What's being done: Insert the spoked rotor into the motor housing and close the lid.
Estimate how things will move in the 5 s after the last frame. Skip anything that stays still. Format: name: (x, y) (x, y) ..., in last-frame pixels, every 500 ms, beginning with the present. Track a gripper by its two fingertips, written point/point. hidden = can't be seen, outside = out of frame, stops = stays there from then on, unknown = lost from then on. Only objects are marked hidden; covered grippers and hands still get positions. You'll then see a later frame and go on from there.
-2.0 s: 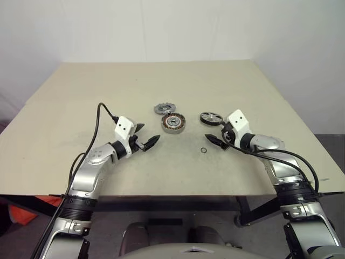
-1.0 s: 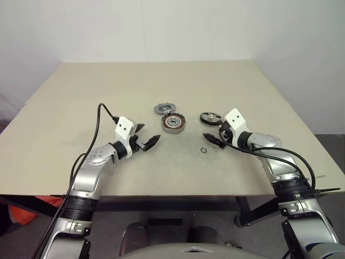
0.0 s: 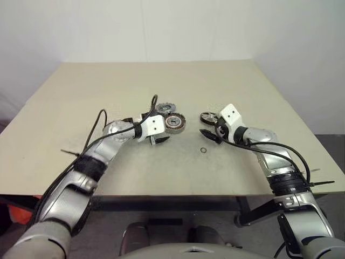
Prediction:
motor housing with copper coils: (174, 124) (177, 123) (180, 123) (181, 123) (181, 123) (181, 124) (183, 127) (183, 132) (181, 138) (178, 144) (178, 146)
gray round lid: (165, 108) (168, 108) (172, 108) (172, 108) (172, 108) (173, 111) (176, 112) (178, 116) (180, 121) (182, 125) (183, 127)
spoked rotor: (211, 119) (214, 119) (218, 120) stops
small black ring: (204, 150) (206, 150) (209, 151) stops
left gripper: (161, 114)/(170, 137) (171, 112)/(174, 138) (181, 110)/(178, 140) (183, 111)/(179, 138) (183, 115)/(180, 134) (182, 119)/(180, 131) (183, 122)/(180, 134) (183, 127)/(178, 140) (180, 133)/(174, 146) (178, 139)/(169, 152) (175, 138)/(166, 148)
right gripper: (199, 129)/(214, 117) (206, 128)/(219, 117) (213, 127)/(225, 117) (213, 122)/(223, 117) stops

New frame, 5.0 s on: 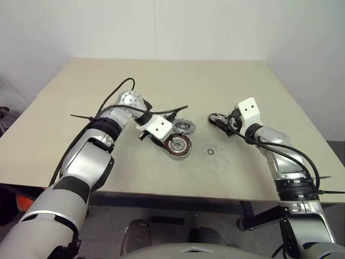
motor housing with copper coils: (178, 146) (177, 146) (175, 146) (174, 146) (174, 146) (172, 146) stops
gray round lid: (183, 127) (182, 126) (180, 126) (179, 126) (179, 126) (177, 126) stops
spoked rotor: (219, 120) (219, 120) (217, 119) (216, 119) (215, 119) (214, 119) stops
small black ring: (211, 152) (210, 152) (208, 151) hidden (206, 149) (201, 141) (178, 136) (174, 139) (171, 143) stops
left gripper: (175, 138)/(166, 148) (171, 135)/(169, 144) (159, 144)/(161, 151) (149, 142)/(154, 147) (148, 136)/(153, 141) (148, 133)/(153, 139) (149, 131)/(154, 137) (149, 132)/(154, 138) stops
right gripper: (215, 120)/(223, 117) (209, 139)/(225, 125) (206, 144)/(223, 132) (202, 148)/(214, 140) (203, 148)/(207, 144) (199, 140)/(203, 135) (175, 135)/(179, 132) (170, 140)/(175, 134) (164, 144)/(171, 136) (167, 140)/(172, 134) (179, 132)/(182, 129)

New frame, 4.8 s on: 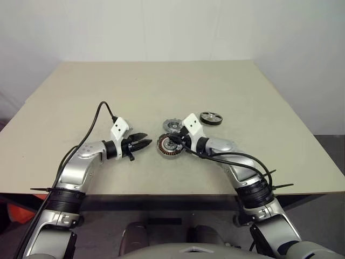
spoked rotor: (211, 119) (211, 119) (210, 120) (210, 120) (210, 120) (208, 117) (197, 110) (178, 123) (170, 138) (170, 140) (170, 141)
right gripper: (168, 137)/(172, 133) (195, 126)/(197, 122) (222, 116)/(222, 110) (227, 115)/(227, 109) (218, 120)/(217, 114) (211, 121)/(209, 117) (199, 115)/(198, 111) (181, 128)/(179, 124) (173, 142)/(172, 138) (174, 145)/(173, 140) (176, 146)/(172, 137)

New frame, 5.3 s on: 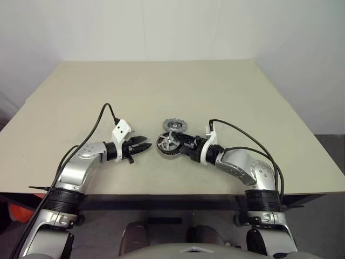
gray round lid: (175, 126) (175, 126) (175, 126) (175, 126) (175, 126) (175, 126) (175, 126) (174, 126) (175, 126) (177, 125) (187, 121)
right gripper: (178, 150)/(171, 133) (181, 141)/(175, 131) (180, 134)/(185, 128) (175, 136)/(183, 130) (168, 140)/(173, 137) (167, 140)/(172, 137) (177, 136)/(180, 129) (191, 152)/(185, 136) (191, 155)/(184, 139) (189, 156)/(182, 141) (187, 151)/(179, 138)

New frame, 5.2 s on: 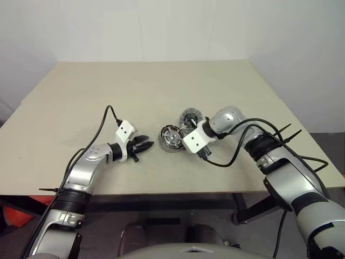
motor housing with copper coils: (172, 139) (167, 136) (160, 134) stops
gray round lid: (191, 120) (189, 129) (189, 135) (187, 137) (185, 138) (184, 139) (186, 138) (186, 138) (185, 139) (185, 139) (187, 134)
spoked rotor: (172, 137) (168, 134) (161, 131) (160, 132) stops
left gripper: (149, 137)/(154, 142) (146, 137)/(151, 142) (142, 137)/(147, 142) (144, 134)/(148, 139) (147, 129)/(151, 135) (149, 129)/(153, 134) (149, 130)/(153, 136) (148, 130)/(152, 136) stops
right gripper: (186, 149)/(178, 137) (172, 145)/(170, 133) (157, 141)/(160, 131) (165, 141)/(169, 133) (176, 140)/(180, 135) (178, 143)/(182, 142) (191, 141)/(186, 134) (194, 140)/(184, 128) (180, 141)/(177, 138) (182, 150)/(178, 146) (189, 142)/(181, 131)

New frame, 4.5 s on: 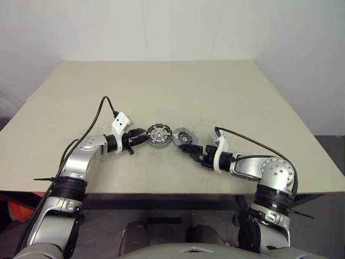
gray round lid: (185, 139) (187, 134) (183, 126) (183, 123) (178, 123) (172, 124) (172, 124) (172, 124) (172, 124) (169, 126) (166, 133)
left gripper: (147, 130)/(150, 136) (146, 130)/(150, 136) (146, 130)/(150, 136) (143, 129)/(148, 135) (144, 129)/(148, 134) (144, 128)/(149, 134) (146, 128)/(150, 134) (147, 129)/(151, 134) (147, 129)/(151, 135) (142, 128)/(147, 133) (139, 127)/(144, 131)
right gripper: (182, 150)/(178, 146) (189, 142)/(181, 131) (174, 131)/(165, 123) (163, 130)/(157, 125) (160, 131)/(155, 126) (158, 131)/(153, 127) (162, 125)/(165, 122) (165, 122)/(175, 120) (165, 124)/(176, 120) (165, 127)/(175, 120) (161, 136)/(171, 125)

